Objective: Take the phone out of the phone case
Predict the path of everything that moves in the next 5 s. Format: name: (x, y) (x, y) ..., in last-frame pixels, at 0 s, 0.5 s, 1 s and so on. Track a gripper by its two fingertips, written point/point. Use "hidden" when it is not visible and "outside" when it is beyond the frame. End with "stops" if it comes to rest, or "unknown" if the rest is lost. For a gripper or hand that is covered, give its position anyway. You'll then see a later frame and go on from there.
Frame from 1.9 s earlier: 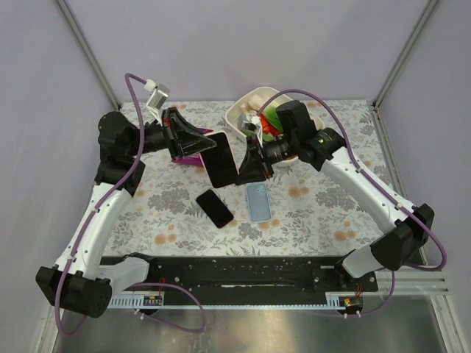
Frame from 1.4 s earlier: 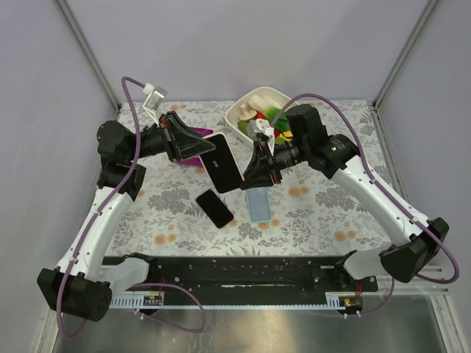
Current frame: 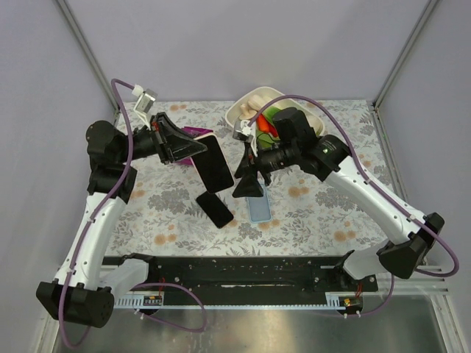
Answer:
phone in pink case: (212, 163) (211, 165) (215, 166) (216, 175) (210, 157) (210, 160) (211, 163) (213, 166) (217, 173) (219, 181) (218, 183)
left gripper: (208, 149)/(205, 152) (209, 150)/(206, 153) (210, 151)/(208, 154) (210, 158)/(207, 161) (205, 140)/(203, 143) (205, 142)/(203, 145) (206, 147)/(204, 150) (208, 150)/(205, 153) (209, 158)/(206, 161) (209, 165)/(206, 168) (210, 166)/(207, 169)
right gripper: (233, 196)/(235, 177) (229, 192)/(233, 182) (233, 194)/(236, 185) (238, 202)/(240, 193) (239, 218)/(238, 210) (239, 204)/(238, 184) (233, 201)/(234, 183) (231, 201)/(232, 193) (236, 206)/(237, 200) (241, 214)/(241, 207) (243, 217)/(242, 210)

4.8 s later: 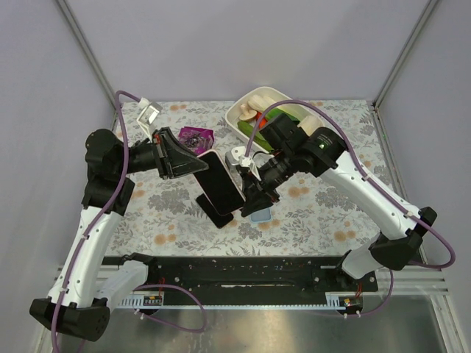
phone in pink case: (219, 182) (217, 185) (213, 170) (211, 151) (209, 141) (211, 143) (213, 145) (215, 153) (218, 161) (221, 169) (224, 174)
left gripper: (209, 167)/(206, 170) (211, 165)/(208, 168) (207, 153)/(205, 155) (202, 132)/(200, 136) (199, 122)/(197, 126) (199, 125)/(197, 129) (198, 127)/(196, 131) (203, 135)/(201, 138) (208, 143)/(206, 146) (213, 150)/(210, 153) (218, 156)/(215, 160)
right gripper: (242, 216)/(242, 210) (245, 218)/(241, 212) (241, 196)/(242, 184) (236, 174)/(241, 161) (230, 164)/(234, 157) (231, 169)/(235, 162) (230, 175)/(238, 161) (227, 170)/(234, 157) (225, 165)/(230, 152) (223, 163)/(227, 153) (225, 168)/(227, 162)

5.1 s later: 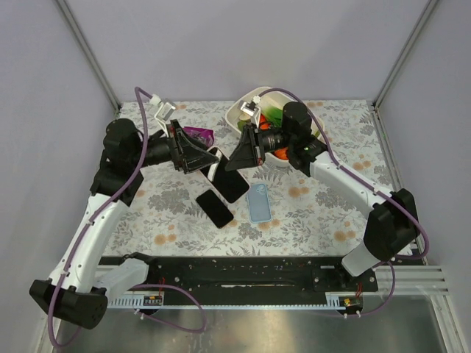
phone in pink case: (224, 175) (227, 196) (230, 199) (230, 199) (212, 156) (210, 152) (210, 152) (211, 153) (211, 154) (214, 160) (215, 166)
left gripper: (219, 158)/(216, 162) (226, 180)/(221, 169) (225, 195)/(222, 190) (225, 194)/(222, 190) (201, 155)/(199, 157) (196, 152)/(194, 155) (197, 152)/(195, 155) (198, 153)/(196, 156) (198, 155)/(196, 158) (201, 161)/(199, 164) (203, 164)/(201, 166)
right gripper: (225, 169)/(227, 165) (228, 187)/(230, 183) (230, 194)/(232, 187) (230, 194)/(230, 183) (247, 163)/(250, 149) (244, 154)/(244, 143) (246, 163)/(244, 151) (245, 162)/(244, 153) (244, 162)/(244, 155) (247, 168)/(247, 161) (248, 176)/(248, 169)

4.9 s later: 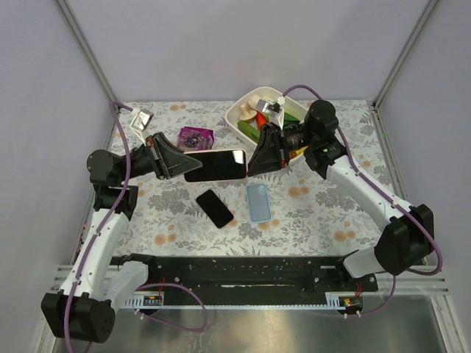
phone in pink case: (215, 165) (214, 166) (212, 165) (213, 170) (215, 185) (214, 184) (212, 183) (213, 184) (211, 192) (211, 183) (204, 179)
left gripper: (203, 164)/(201, 166) (203, 163)/(201, 165) (204, 158)/(201, 161) (206, 161)/(204, 164) (210, 176)/(207, 179) (209, 175)/(206, 177) (208, 174)/(205, 177) (206, 176)/(203, 178) (204, 184)/(201, 186) (207, 176)/(204, 178) (201, 174)/(198, 176)
right gripper: (248, 176)/(248, 168) (247, 179)/(247, 172) (239, 183)/(241, 177) (238, 184)/(240, 176) (243, 177)/(245, 164) (242, 187)/(242, 176) (241, 188)/(241, 181) (242, 189)/(241, 183) (242, 199)/(240, 194) (245, 191)/(235, 184) (238, 179)/(243, 156)

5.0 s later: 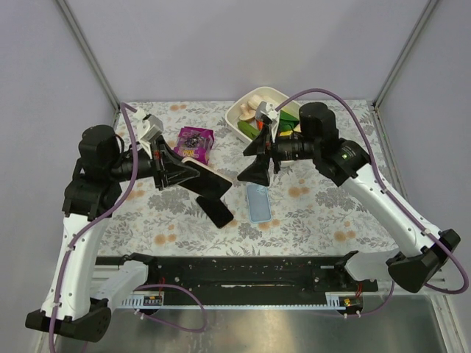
phone in pink case: (204, 179) (207, 177) (211, 181) (213, 183) (214, 188) (214, 197) (215, 201) (216, 203) (212, 188) (207, 164) (206, 154)
left gripper: (200, 174)/(198, 176) (203, 172)/(201, 174) (209, 175)/(206, 177) (211, 179)/(208, 180) (211, 182)/(208, 184) (213, 190)/(210, 192) (212, 194)/(209, 195) (214, 195)/(211, 196) (209, 181)/(206, 182) (201, 155)/(199, 158) (198, 144)/(196, 147)
right gripper: (237, 179)/(244, 154) (240, 178)/(251, 157) (243, 198)/(244, 178) (239, 200)/(241, 186) (238, 202)/(240, 194) (239, 216)/(238, 209) (242, 221)/(242, 214) (245, 225)/(244, 216) (240, 215)/(240, 200) (231, 194)/(235, 178) (227, 185)/(233, 173)

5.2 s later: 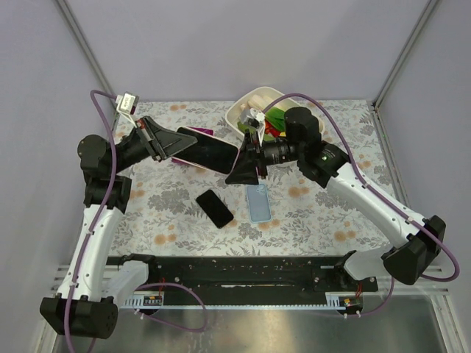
phone in pink case: (205, 150) (204, 148) (204, 147) (205, 148) (207, 154) (212, 170) (212, 175) (212, 174) (213, 178) (215, 188) (217, 196)
left gripper: (197, 140)/(195, 143) (195, 138)/(193, 142) (195, 138)/(193, 142) (197, 139)/(195, 142) (200, 145)/(198, 148) (206, 160)/(204, 163) (206, 165)/(204, 168) (207, 165)/(205, 168) (207, 170)/(204, 172) (208, 182)/(205, 184) (211, 191)/(208, 192)
right gripper: (225, 182)/(232, 171) (226, 176)/(232, 167) (227, 175)/(232, 165) (229, 176)/(232, 167) (233, 176)/(234, 165) (240, 177)/(241, 159) (243, 183)/(241, 166) (242, 181)/(241, 170) (243, 184)/(243, 177) (243, 197)/(242, 189) (239, 206)/(237, 201)

